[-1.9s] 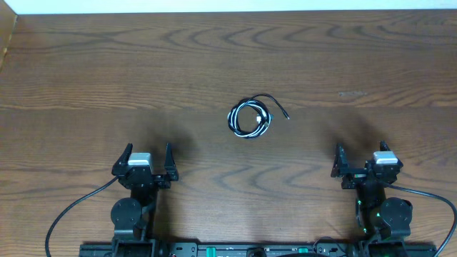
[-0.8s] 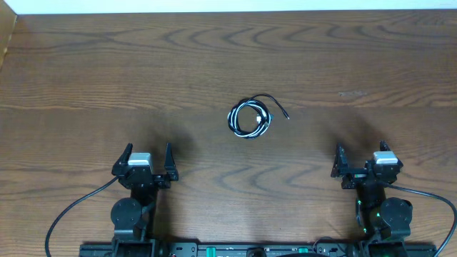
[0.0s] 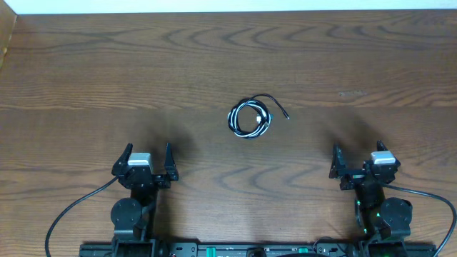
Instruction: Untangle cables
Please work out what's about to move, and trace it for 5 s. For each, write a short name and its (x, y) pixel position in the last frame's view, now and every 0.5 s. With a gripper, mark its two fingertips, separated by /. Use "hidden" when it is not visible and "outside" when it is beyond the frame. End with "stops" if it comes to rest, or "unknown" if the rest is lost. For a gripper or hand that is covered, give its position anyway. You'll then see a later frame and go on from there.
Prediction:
black cable: (253, 116) (253, 116) (253, 116) (253, 116) (253, 116) (253, 116) (252, 116) (252, 115) (251, 115) (249, 111) (249, 87)
white cable: (250, 119) (250, 119) (250, 119) (250, 119) (250, 119) (250, 119) (249, 118) (248, 118) (247, 118) (247, 114) (250, 92)
robot's left gripper: (132, 145)/(168, 145) (130, 144)/(166, 143) (136, 117)/(174, 122) (166, 90)/(202, 100) (198, 82)/(230, 93) (215, 96)/(237, 104) (226, 102)/(238, 107) (232, 103)/(240, 108) (232, 106)/(236, 109) (233, 111)/(234, 111) (247, 76)/(248, 76)
robot's right gripper: (335, 145)/(375, 142) (326, 149)/(364, 141) (322, 149)/(360, 135) (323, 122)/(361, 110) (316, 108)/(351, 100) (307, 112)/(336, 105) (308, 114)/(333, 109) (307, 115)/(333, 110) (308, 115)/(334, 110) (307, 114)/(334, 110) (307, 97)/(332, 97)

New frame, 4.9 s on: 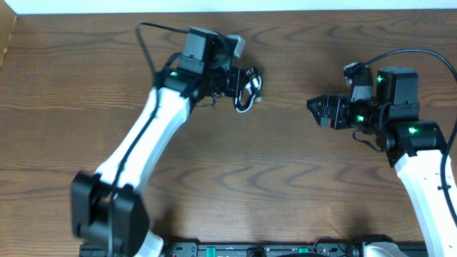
black cable: (248, 86) (255, 88) (253, 92) (245, 96) (237, 101) (236, 104) (233, 109) (217, 113) (218, 115) (228, 97) (253, 72)
white cable: (248, 92) (257, 93) (254, 95) (246, 98) (238, 101) (235, 104) (232, 111) (220, 114) (222, 114) (231, 96) (255, 72)
robot's left gripper: (246, 78)/(248, 78) (251, 77)/(252, 77) (250, 77)/(251, 76) (244, 74)/(245, 73) (231, 85)/(232, 84) (230, 90)/(230, 89) (222, 95)/(223, 93) (211, 100)/(211, 99) (216, 102)/(217, 101) (222, 81)/(223, 80) (245, 57)/(245, 55)
robot's right gripper: (308, 101)/(333, 100) (289, 91)/(311, 93) (264, 97)/(282, 92) (258, 94)/(274, 88) (248, 104)/(263, 95) (240, 107)/(250, 100) (251, 108)/(251, 108) (306, 104)/(306, 104) (272, 102)/(282, 99) (249, 100)/(262, 102) (249, 87)/(263, 92)

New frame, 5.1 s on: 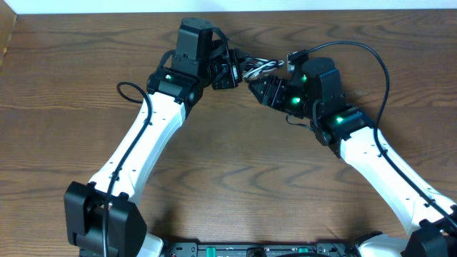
black cable: (259, 67) (258, 70) (259, 74) (267, 86) (283, 110) (304, 121) (298, 120) (296, 119) (295, 119) (296, 120) (303, 121)
white cable: (261, 67) (259, 69) (259, 73) (268, 84) (286, 108) (310, 119) (302, 115) (301, 114) (300, 115) (300, 116) (306, 117)
robot's left gripper: (246, 57)/(246, 56) (249, 59)/(249, 57) (251, 62)/(251, 61) (251, 73)/(251, 71) (229, 89)/(230, 88) (226, 87)/(230, 86) (258, 99)/(273, 101) (281, 111)/(296, 116) (284, 115)/(298, 120) (285, 119)/(294, 122) (274, 109)/(275, 109)
robot's right gripper: (250, 83)/(263, 88) (254, 67)/(266, 75) (253, 70)/(260, 77) (276, 89)/(276, 89) (309, 113)/(309, 113) (306, 115)/(306, 115) (300, 112)/(300, 112) (300, 112)/(300, 112) (300, 112)/(300, 112) (300, 112)/(300, 112) (321, 119)/(321, 119)

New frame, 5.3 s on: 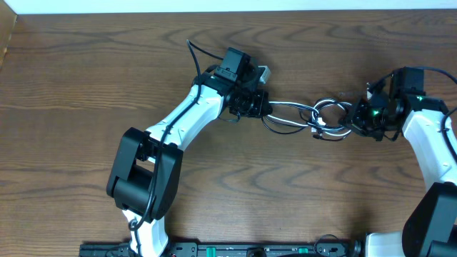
black cable: (314, 120) (284, 110) (268, 95) (268, 85) (265, 85) (266, 88) (273, 92) (283, 91) (286, 91) (230, 89) (218, 88)
white cable: (314, 118) (287, 110) (270, 97) (268, 89) (265, 87) (266, 89) (275, 94) (286, 93) (289, 91) (232, 89) (219, 87)
robot's left gripper: (268, 110)/(269, 110) (258, 101)/(259, 101) (263, 76)/(264, 76) (260, 74)/(261, 74) (259, 75)/(260, 75) (260, 74)/(261, 74) (244, 67)/(245, 67) (243, 71)/(244, 71) (245, 74)/(246, 74) (216, 74)/(217, 74) (219, 75)/(220, 75)
robot's right gripper: (343, 122)/(343, 122) (333, 114)/(341, 118) (307, 100)/(315, 102) (275, 87)/(286, 95) (264, 76)/(276, 88) (259, 83)/(266, 88) (292, 116)/(292, 116) (313, 112)/(313, 112) (322, 110)/(322, 110) (325, 113)/(325, 113) (322, 108)/(335, 111)

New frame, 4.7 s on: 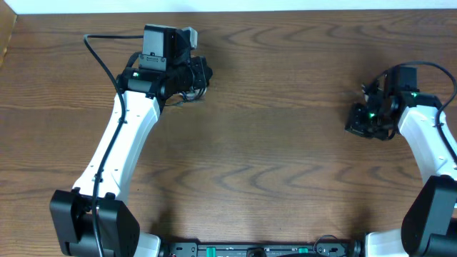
black cable: (193, 88) (235, 88) (246, 91) (252, 94) (230, 84) (216, 77) (242, 98) (248, 99) (251, 97) (254, 106) (277, 97)
white cable: (194, 88) (236, 87) (246, 91) (254, 93) (233, 86) (220, 84) (246, 102) (254, 105) (254, 104) (253, 113) (278, 104)
robot's left gripper: (209, 72)/(210, 72) (230, 74)/(231, 74) (242, 77)/(243, 77) (251, 78)/(252, 78) (226, 60)/(226, 60) (217, 59)/(218, 59) (242, 72)/(243, 71) (249, 70)/(250, 69) (250, 73)/(251, 71) (244, 83)/(255, 80) (259, 107)/(267, 112)
robot's right gripper: (348, 127)/(348, 127) (299, 97)/(311, 97) (254, 89)/(272, 95) (254, 100)/(259, 103) (303, 122)/(303, 122) (307, 118)/(310, 119) (277, 98)/(285, 91) (252, 101)/(261, 89) (248, 89)/(251, 86) (264, 83)/(264, 83) (277, 81)/(277, 81)

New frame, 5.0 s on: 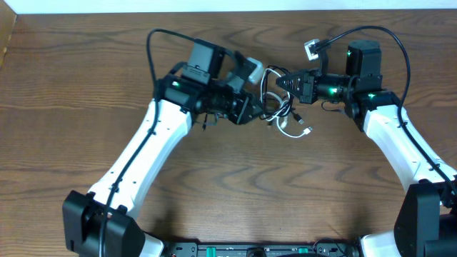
black cable: (277, 97) (279, 98) (285, 96) (292, 92) (292, 96) (294, 93) (294, 94) (289, 101) (284, 111) (283, 116) (281, 115)
white cable: (278, 104) (280, 106) (285, 104) (292, 100) (295, 97) (297, 91) (292, 87) (276, 88) (266, 96) (271, 110) (273, 115)
robot's left gripper: (259, 107)/(267, 112) (272, 114)/(281, 123) (272, 106)/(281, 115) (279, 105)/(288, 114) (288, 107)/(289, 108) (272, 87)/(273, 88) (266, 62)/(267, 63) (225, 46)/(227, 47) (195, 91)/(197, 91) (220, 89)/(229, 90) (253, 103)/(264, 105)
robot's right gripper: (277, 81)/(277, 81) (276, 82)/(276, 82) (281, 76)/(281, 76) (293, 73)/(293, 73) (301, 71)/(301, 71) (314, 89)/(314, 89) (334, 117)/(334, 117) (347, 126)/(347, 126) (346, 128)/(346, 128) (326, 110)/(326, 110) (310, 102)/(310, 102)

